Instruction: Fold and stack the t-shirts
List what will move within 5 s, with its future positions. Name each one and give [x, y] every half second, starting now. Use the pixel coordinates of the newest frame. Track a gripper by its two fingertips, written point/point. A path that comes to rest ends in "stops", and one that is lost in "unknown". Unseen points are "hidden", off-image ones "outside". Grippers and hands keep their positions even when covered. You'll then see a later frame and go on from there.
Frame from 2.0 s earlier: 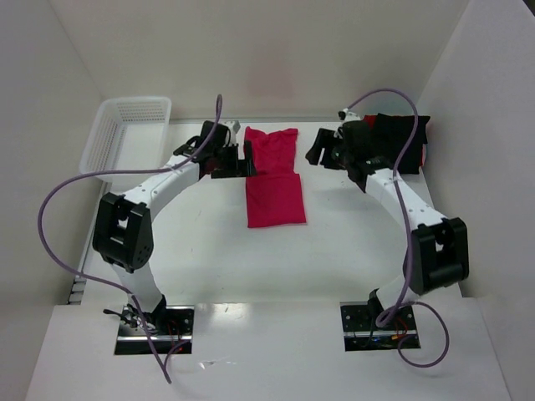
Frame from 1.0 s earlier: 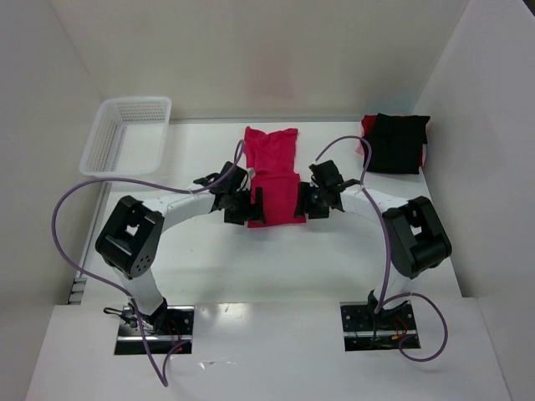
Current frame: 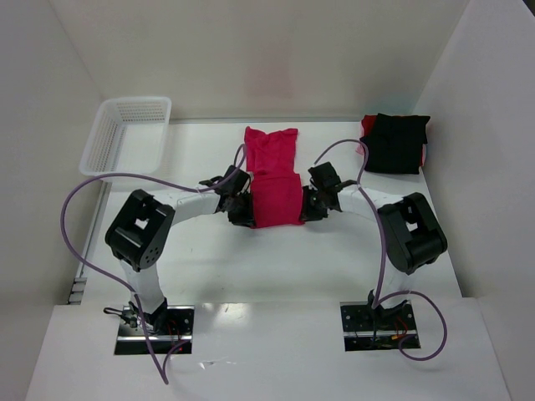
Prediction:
crimson t-shirt: [274, 178] [271, 181] [260, 195] [260, 188] [259, 180] [257, 176] [254, 170] stops
robot's left gripper: [253, 226]/[256, 225] [248, 228]/[248, 228] [233, 236]/[233, 236] [231, 192]/[231, 192] [229, 157]/[229, 157] [229, 156]/[229, 156] [223, 151]/[236, 148] [222, 136]/[230, 134] [236, 159]/[241, 158] [232, 144]/[243, 141] [220, 143]/[237, 140]
robot's right gripper: [300, 219]/[301, 220] [294, 224]/[294, 224] [293, 224]/[293, 224] [287, 187]/[287, 187] [281, 151]/[281, 151] [278, 151]/[278, 151] [276, 141]/[286, 144] [277, 134]/[277, 134] [267, 148]/[267, 148] [265, 136]/[265, 136] [272, 128]/[272, 128]

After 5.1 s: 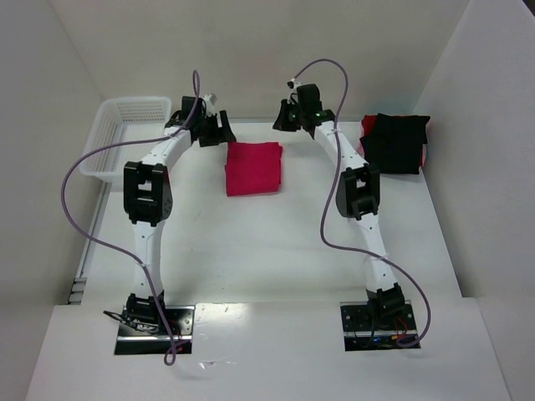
robot's left gripper: [220, 143]/[237, 140] [234, 153]/[249, 152] [230, 143]/[248, 141] [221, 144]/[241, 143] [214, 160]/[235, 159] [220, 158]/[241, 157] [236, 166]/[255, 166] [235, 173]/[255, 175] [223, 165]/[245, 165] [214, 163]/[236, 162] [214, 165]/[237, 163]
robot's right gripper: [272, 128]/[272, 128] [270, 159]/[270, 159] [271, 147]/[271, 147] [274, 142]/[274, 142] [286, 140]/[286, 140] [272, 136]/[272, 136] [267, 146]/[267, 146] [273, 144]/[273, 144] [285, 117]/[294, 117] [277, 163]/[296, 167] [272, 166]/[289, 171]

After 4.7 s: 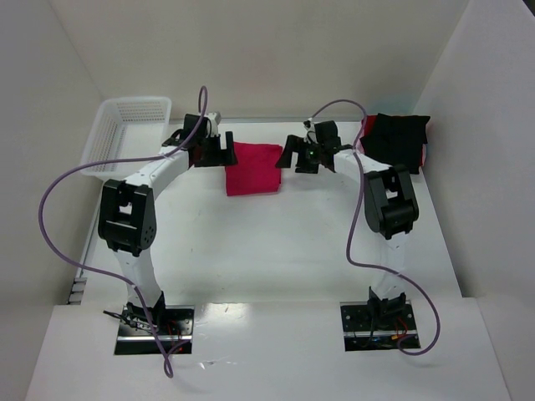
robot's left gripper: [215, 164]/[237, 162] [215, 163]/[237, 161] [223, 148]/[244, 146] [231, 149]/[246, 147] [229, 145]/[244, 142] [224, 138]/[241, 135] [215, 128]/[237, 127] [217, 147]/[237, 146] [218, 151]/[238, 149] [216, 151]/[236, 150] [212, 153]/[232, 151]
robot's right gripper: [276, 166]/[294, 170] [271, 165]/[288, 170] [272, 162]/[286, 167] [264, 148]/[266, 148] [261, 173]/[262, 174] [268, 179]/[274, 180] [282, 147]/[302, 152] [274, 165]/[291, 170] [264, 163]/[280, 168] [268, 170]/[271, 171] [278, 160]/[278, 160]

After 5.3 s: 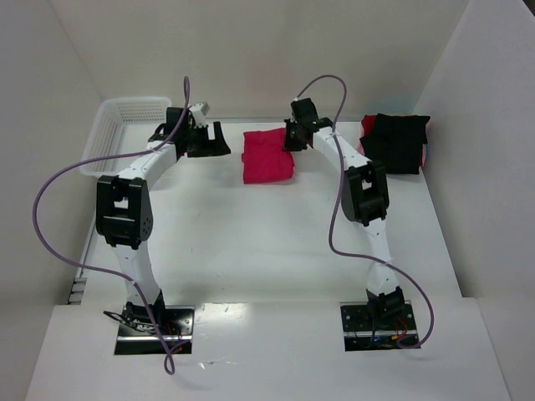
crimson t-shirt: [268, 156] [318, 143] [370, 128] [387, 130] [391, 136] [395, 140] stops
robot's left gripper: [210, 153]/[230, 151] [210, 155]/[230, 154] [212, 156]/[231, 154] [212, 156]/[232, 155] [212, 157]/[232, 155] [214, 156]/[233, 154] [221, 152]/[240, 152] [225, 146]/[243, 147] [224, 148]/[243, 149] [228, 145]/[246, 147] [230, 148]/[248, 149]
robot's right gripper: [285, 150]/[285, 150] [337, 135]/[337, 135] [378, 112]/[378, 112] [406, 117]/[406, 117] [411, 129]/[411, 129] [396, 117]/[423, 123] [374, 121]/[399, 126] [389, 130]/[407, 137] [396, 127]/[414, 137] [394, 115]/[415, 126] [394, 111]/[415, 123]

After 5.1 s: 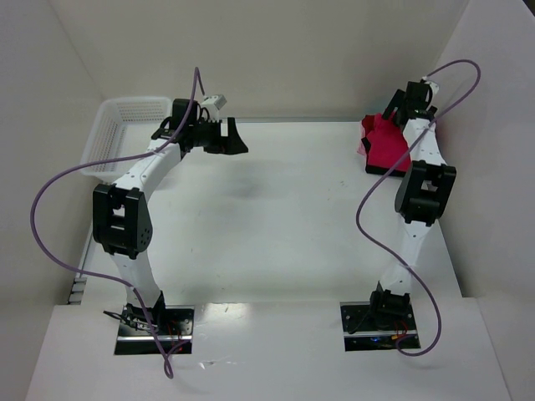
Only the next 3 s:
robot's left gripper: [230, 148]/[247, 150] [229, 150]/[247, 151] [231, 152]/[249, 153] [232, 148]/[250, 150] [211, 133]/[234, 136] [188, 159]/[215, 161] [181, 161]/[209, 163]
robot's right gripper: [391, 117]/[412, 128] [382, 120]/[404, 129] [381, 117]/[403, 125] [373, 96]/[397, 104] [377, 104]/[408, 114] [373, 158]/[400, 172] [373, 172]/[399, 187]

